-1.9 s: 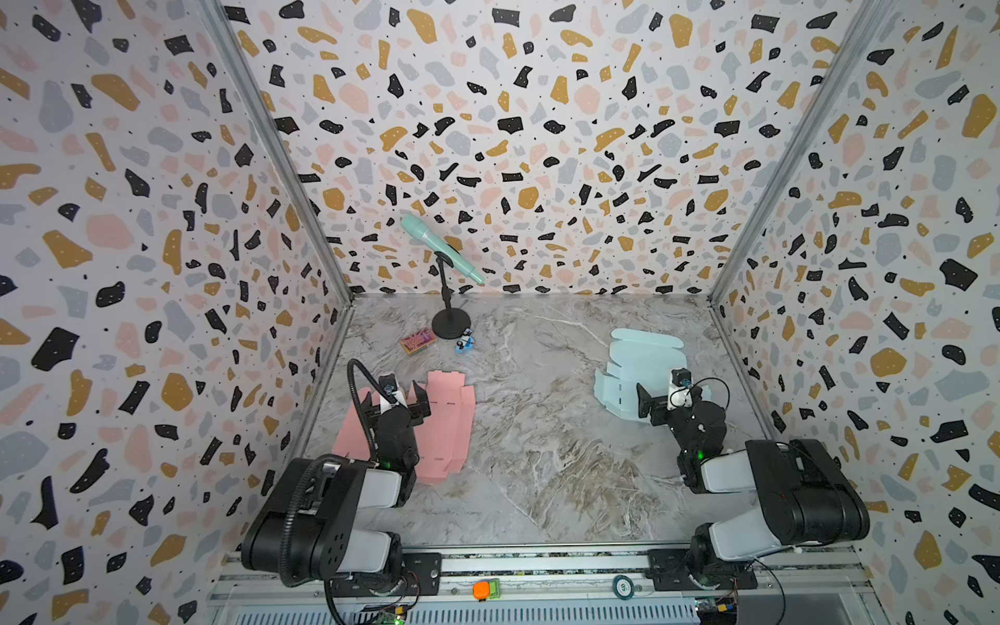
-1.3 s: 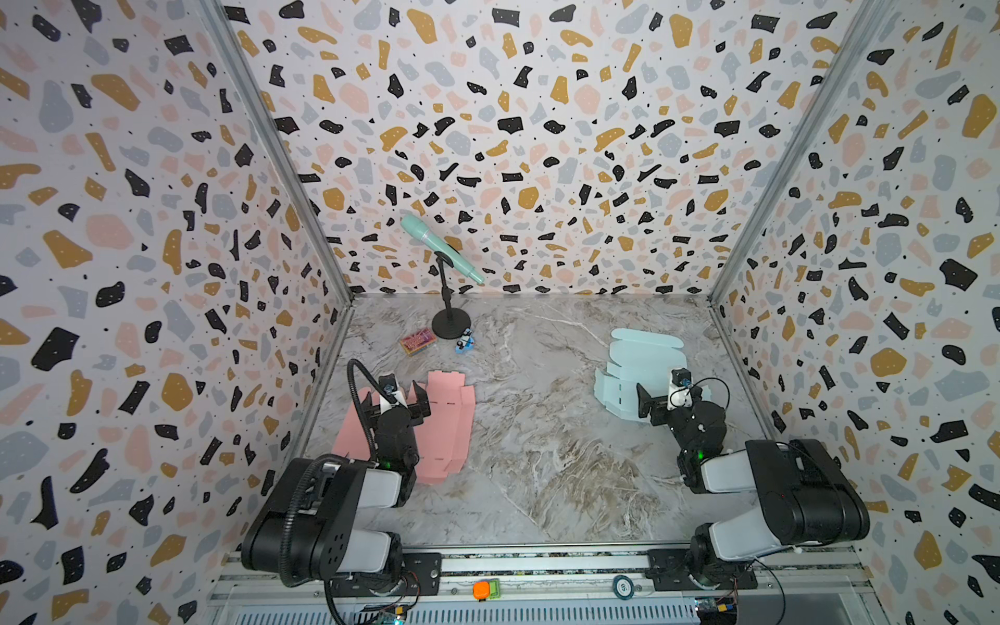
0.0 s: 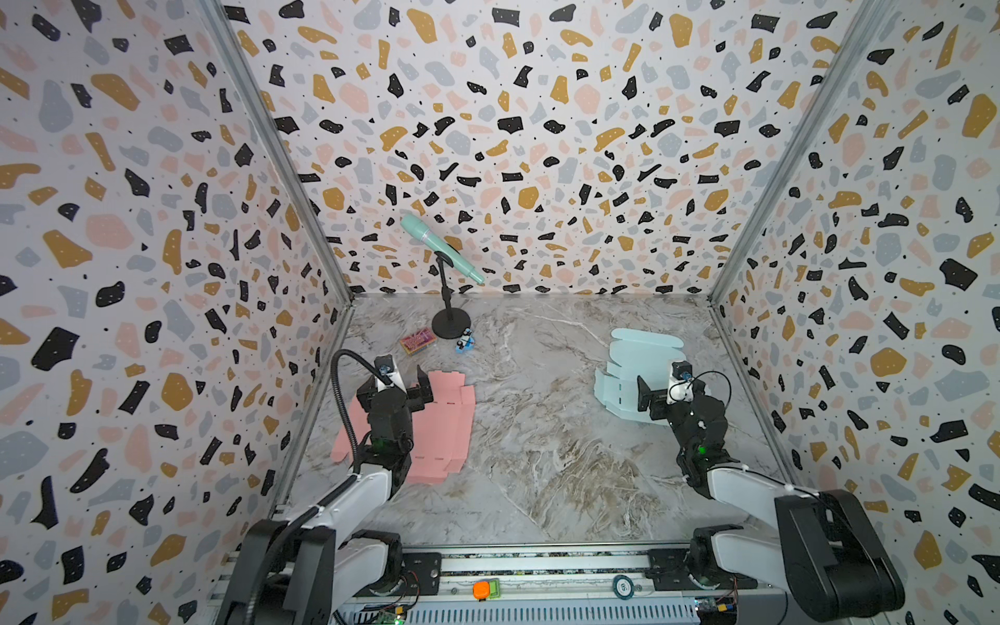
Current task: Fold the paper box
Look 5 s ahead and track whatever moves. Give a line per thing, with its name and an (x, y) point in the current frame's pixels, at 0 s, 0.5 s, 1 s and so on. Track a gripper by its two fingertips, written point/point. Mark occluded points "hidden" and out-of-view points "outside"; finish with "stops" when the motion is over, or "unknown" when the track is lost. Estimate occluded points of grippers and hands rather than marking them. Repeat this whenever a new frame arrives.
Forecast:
pink paper box blank: (409, 427) (409, 427) (412, 426) (415, 425) (425, 425) (465, 426) (505, 426) (519, 427) stops
robot's left gripper: (375, 377)/(417, 369) (405, 385)/(442, 374) (420, 413)/(454, 400) (426, 429)/(459, 413) (450, 425)/(484, 413) (482, 426)/(515, 415) (525, 433)/(555, 422) (537, 438)/(567, 426) (520, 425)/(552, 415) (495, 411)/(528, 400) (479, 417)/(512, 406)
robot's right gripper: (643, 378)/(683, 374) (595, 372)/(630, 374) (537, 395)/(569, 393) (527, 405)/(559, 399) (542, 401)/(572, 394) (559, 406)/(589, 400) (577, 426)/(605, 426) (580, 436)/(600, 437) (576, 435)/(588, 435) (569, 420)/(572, 420) (540, 407)/(542, 407)

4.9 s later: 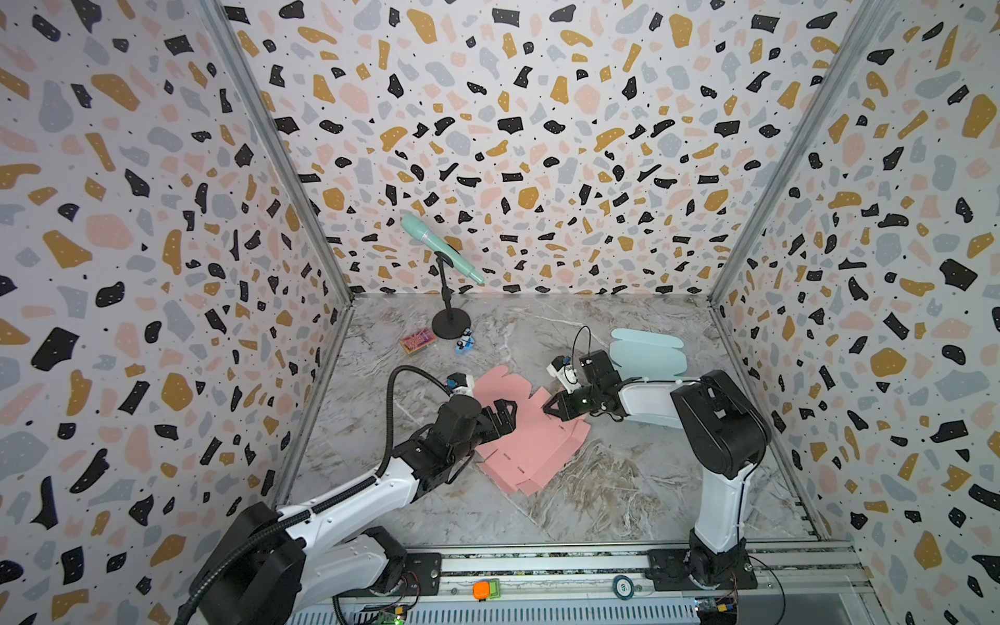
pink paper box blank: (516, 427) (511, 428) (510, 429) (509, 430) (504, 428) (499, 427) stops
robot's left gripper: (481, 416)/(514, 405) (470, 419)/(503, 408) (473, 430)/(509, 424) (477, 428)/(512, 424) (477, 424)/(512, 420) (474, 423)/(509, 418) (471, 427)/(506, 423) stops
robot's right gripper: (545, 408)/(547, 408) (528, 404)/(533, 401) (563, 423)/(579, 420) (565, 436)/(580, 437) (556, 420)/(563, 420) (543, 400)/(549, 400) (555, 417)/(570, 418) (550, 424)/(561, 427) (546, 420)/(550, 422) (545, 407)/(545, 407) (546, 415)/(553, 416)

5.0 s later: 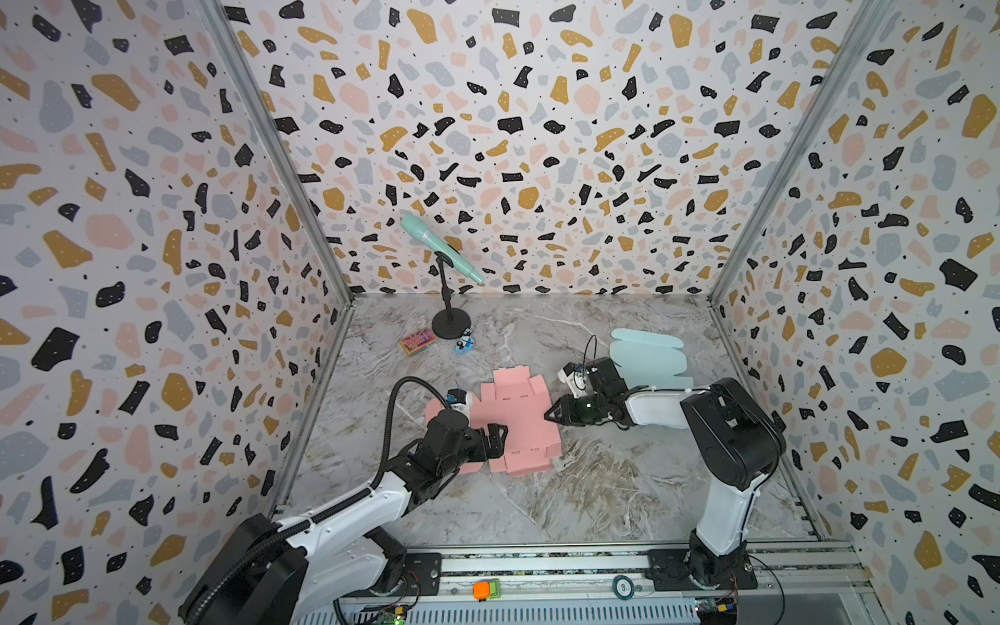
pink paper box blank: (494, 423) (494, 423) (502, 429) (509, 434) (514, 438) stops
robot's left gripper: (470, 432)/(505, 429) (470, 433)/(505, 430) (486, 406)/(495, 405) (495, 383)/(496, 383) (513, 369)/(513, 369) (527, 373)/(527, 373) (531, 389)/(532, 389) (510, 389)/(512, 389) (479, 401)/(481, 400) (486, 390)/(487, 390) (491, 399)/(491, 399)
robot's right gripper: (546, 415)/(553, 416) (549, 420)/(550, 420) (552, 405)/(553, 405) (561, 414)/(561, 413) stops

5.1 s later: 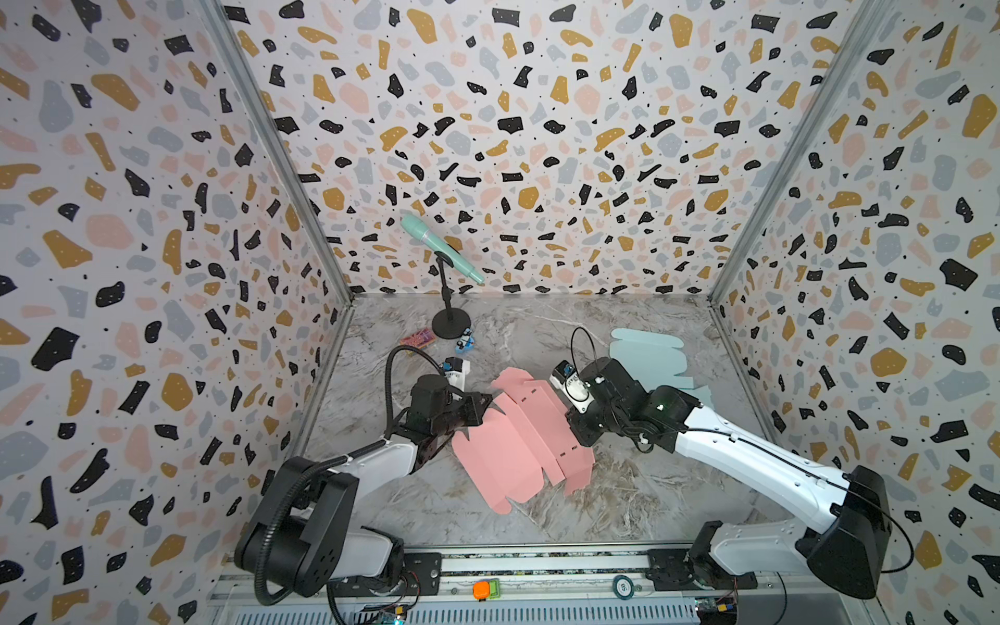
pink paper box blank: (520, 438) (522, 438) (522, 438) (523, 438) (523, 438) (524, 439) (528, 441) (531, 447) (531, 452) (530, 457) (530, 461)
robot's left gripper: (492, 399)/(492, 399) (495, 401)/(495, 401) (489, 401)/(490, 401) (495, 397)/(496, 397) (500, 404)/(500, 404) (511, 415)/(511, 415) (508, 414)/(508, 414) (487, 390)/(488, 390) (489, 382)/(490, 382) (498, 380)/(498, 380) (504, 393)/(504, 393)

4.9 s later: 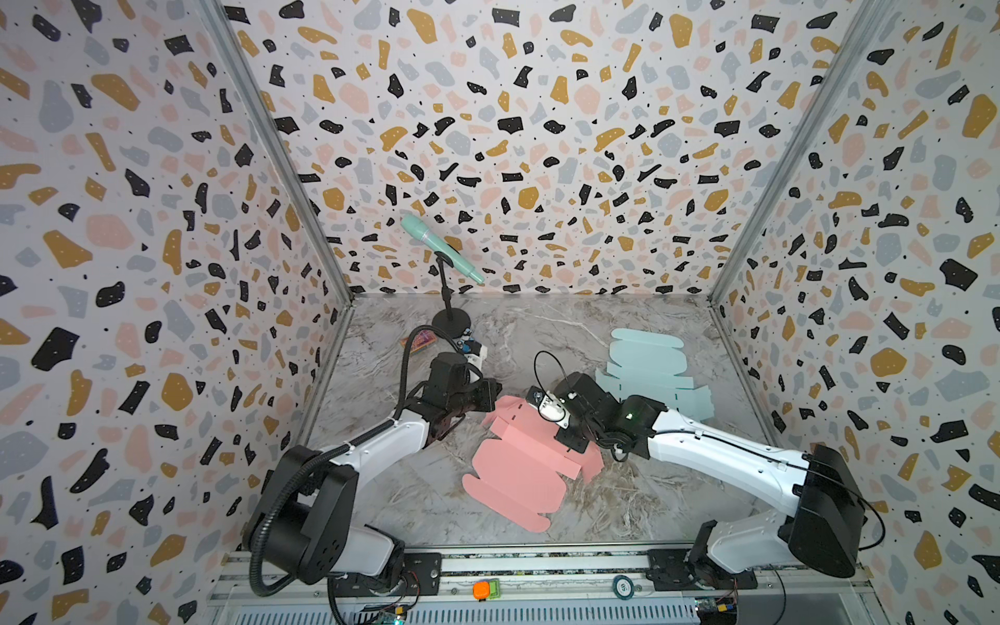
pink paper box blank: (530, 461) (530, 461) (530, 465) (530, 472) (532, 485) (537, 486) (543, 484) stops
robot's left gripper: (501, 388)/(502, 388) (509, 402)/(509, 402) (507, 416)/(507, 416) (508, 417)/(508, 417) (504, 425)/(504, 425) (497, 436)/(499, 437) (491, 448)/(494, 448) (495, 453)/(498, 454) (495, 461)/(501, 463) (490, 461)/(505, 466) (494, 461)/(508, 467)
robot's right gripper: (558, 417)/(558, 416) (558, 416)/(559, 415) (556, 414)/(556, 414) (556, 416)/(556, 416) (553, 427)/(553, 427) (552, 433)/(552, 433) (552, 435)/(552, 435) (551, 441)/(551, 441) (549, 444)/(549, 444) stops

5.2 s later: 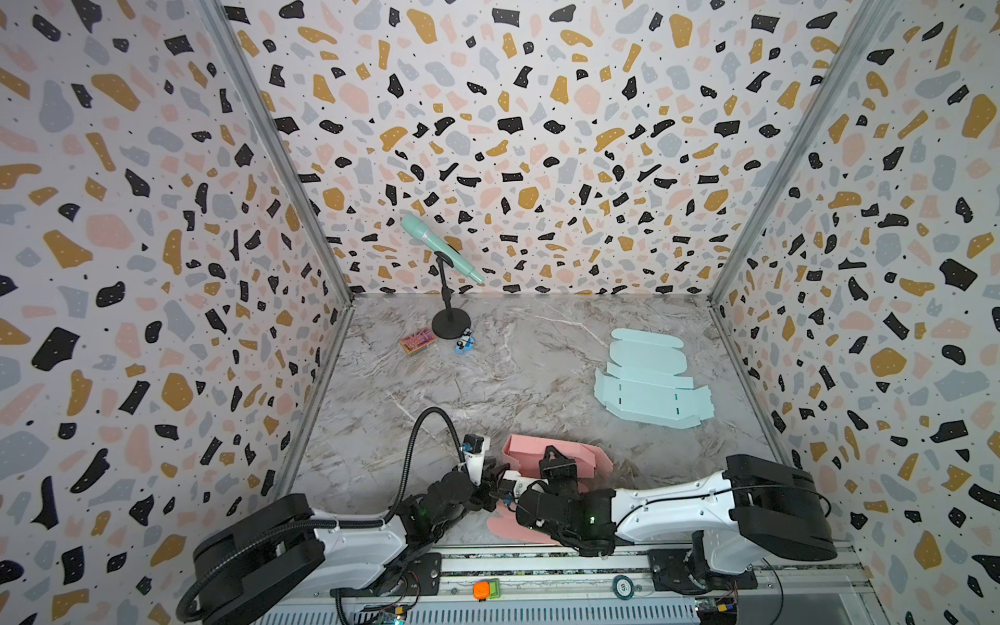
pink paper box blank: (548, 489) (548, 489) (548, 489) (543, 494) (538, 494) (532, 495) (534, 495) (534, 494) (532, 494) stops
robot's left gripper: (496, 461)/(508, 466) (504, 458)/(515, 463) (505, 455)/(513, 459) (507, 457)/(509, 458) (506, 453)/(508, 454) (500, 455)/(501, 455) (503, 454)/(505, 455) (505, 453)/(508, 455) (503, 443)/(508, 446) stops
robot's right gripper: (548, 450)/(548, 450) (547, 450)/(547, 450) (547, 451)/(547, 450) (545, 454)/(545, 453) (530, 476)/(538, 453) (538, 436)/(558, 419) (523, 437)/(539, 423) (520, 442)/(534, 432) (517, 444)/(527, 436) (519, 447)/(526, 441) (519, 449)/(526, 443)

